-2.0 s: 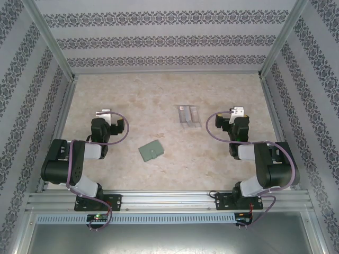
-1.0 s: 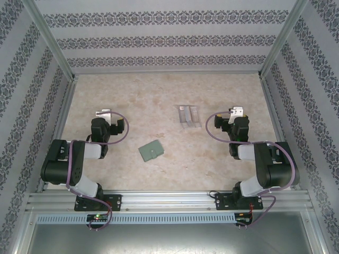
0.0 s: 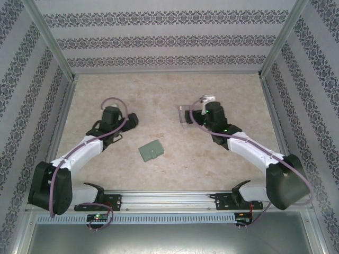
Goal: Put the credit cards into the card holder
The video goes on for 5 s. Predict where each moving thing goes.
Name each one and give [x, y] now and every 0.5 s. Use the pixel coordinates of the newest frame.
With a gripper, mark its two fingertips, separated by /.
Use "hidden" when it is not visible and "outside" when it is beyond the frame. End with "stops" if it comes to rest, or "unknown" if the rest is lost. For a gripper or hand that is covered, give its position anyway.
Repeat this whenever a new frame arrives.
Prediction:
green card holder wallet: [151, 151] [151, 151] [152, 151] [159, 152] [159, 152] [159, 152] [159, 152] [159, 150] [156, 145] [156, 141] [160, 140]
robot's left gripper: [117, 124]/[133, 118] [124, 136]/[141, 131] [118, 137]/[135, 131] [122, 141]/[139, 135] [140, 152]/[149, 149] [150, 153]/[154, 151] [152, 154]/[156, 151] [157, 151]/[157, 150] [154, 147]/[154, 146] [153, 142]/[154, 142] [157, 140]/[158, 139]
robot's right gripper: [190, 111]/[208, 109] [154, 150]/[165, 143] [152, 156]/[161, 149] [173, 149]/[184, 142] [165, 148]/[174, 145] [166, 151]/[171, 150] [164, 151]/[169, 151] [163, 150]/[167, 150] [162, 147]/[168, 146] [158, 145]/[164, 144] [160, 141]/[167, 139]

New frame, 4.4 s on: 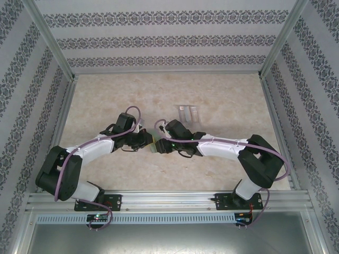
green card holder wallet: [156, 141] [159, 140] [163, 140] [165, 140] [165, 141] [164, 142] [161, 140] [161, 138] [163, 141] [159, 142] [156, 143]
robot's left gripper: [153, 142]/[154, 142] [157, 139]/[157, 139] [161, 139]/[161, 139] [162, 141]/[162, 141] [162, 141]/[162, 141] [161, 143]/[161, 142] [158, 141]/[159, 140] [159, 139]/[160, 139] [159, 141]/[163, 139] [154, 142]/[161, 136] [147, 140]/[154, 133]
robot's right gripper: [158, 146]/[163, 144] [160, 140]/[167, 138] [164, 137]/[168, 136] [164, 139]/[167, 138] [170, 135]/[170, 135] [174, 133]/[178, 131] [169, 135]/[176, 135] [170, 138]/[171, 138] [172, 135]/[172, 135] [165, 138]/[165, 138] [159, 132]/[159, 132]

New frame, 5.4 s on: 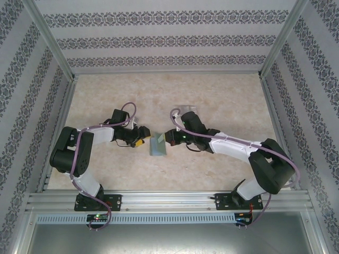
green card holder wallet: [158, 144] [168, 145] [177, 146] [181, 146] [181, 146] [178, 144] [182, 145] [186, 144] [189, 143] stops
robot's left gripper: [144, 142]/[151, 136] [143, 141]/[152, 136] [152, 145]/[161, 142] [162, 144]/[169, 143] [157, 137]/[166, 135] [156, 137]/[164, 135] [153, 142]/[162, 140] [158, 142]/[166, 139] [170, 139]/[177, 136] [175, 143]/[178, 142] [178, 144]/[180, 144]
robot's right gripper: [165, 137]/[165, 137] [186, 138]/[186, 138] [196, 144]/[196, 144] [196, 145]/[196, 145] [194, 146]/[194, 146] [181, 131]/[181, 131] [195, 136]/[195, 136] [206, 140]/[206, 140] [210, 142]/[210, 142] stops

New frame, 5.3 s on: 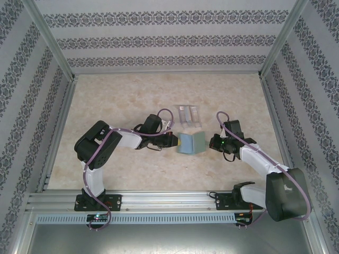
green card holder wallet: [191, 143] [181, 142] [177, 147] [175, 150] [174, 150] [176, 150] [178, 150] [180, 150] stops
robot's left gripper: [179, 144]/[180, 144] [170, 140]/[170, 140] [164, 146]/[164, 146] [162, 145]/[163, 145] [169, 144]/[170, 144] [166, 148]/[166, 148] [168, 146]/[168, 146] [170, 145]/[172, 145] stops
robot's right gripper: [212, 144]/[212, 144] [193, 147]/[194, 147] [190, 137]/[198, 138] [180, 147]/[184, 148] [178, 148]/[179, 149] [188, 143]/[190, 143] [183, 148]/[185, 148] [181, 150]/[182, 150] [181, 150]/[181, 150] [180, 150]/[182, 150] [180, 150]/[184, 151]

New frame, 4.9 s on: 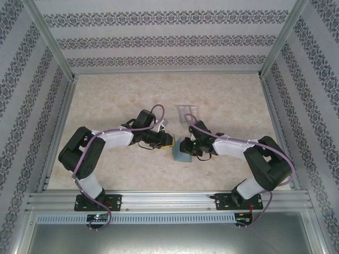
robot's right gripper: [181, 150]/[184, 151] [178, 149]/[184, 151] [178, 149]/[184, 151] [178, 149]/[184, 151] [178, 149]/[184, 151] [178, 149]/[184, 151] [177, 150]/[183, 151] [181, 149]/[187, 151] [191, 147]/[194, 148] [188, 145]/[190, 146] [190, 144]/[194, 146]

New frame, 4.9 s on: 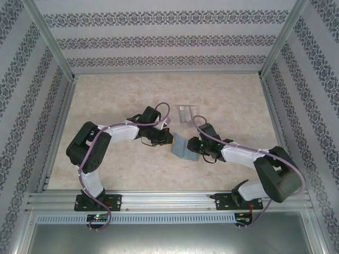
green card holder wallet: [185, 148] [175, 148] [164, 151] [155, 149] [161, 150] [165, 150] [166, 150] [166, 150] [180, 145] stops
robot's left gripper: [173, 143]/[174, 143] [164, 142]/[165, 142] [149, 143]/[149, 143] [147, 143]/[147, 142] [158, 143]/[158, 143] [163, 144]/[164, 144] [166, 146]/[167, 146] [166, 146]/[167, 146] [171, 138]/[171, 138] [171, 140]/[171, 140] [168, 142]/[171, 141]
robot's right gripper: [189, 145]/[193, 146] [187, 145]/[192, 146] [170, 140]/[176, 142] [165, 138]/[171, 140] [164, 142]/[169, 145] [166, 140]/[171, 143] [172, 141]/[176, 144] [173, 139]/[177, 142] [183, 129]/[185, 131] [181, 142]/[182, 142] [179, 143]/[180, 143]

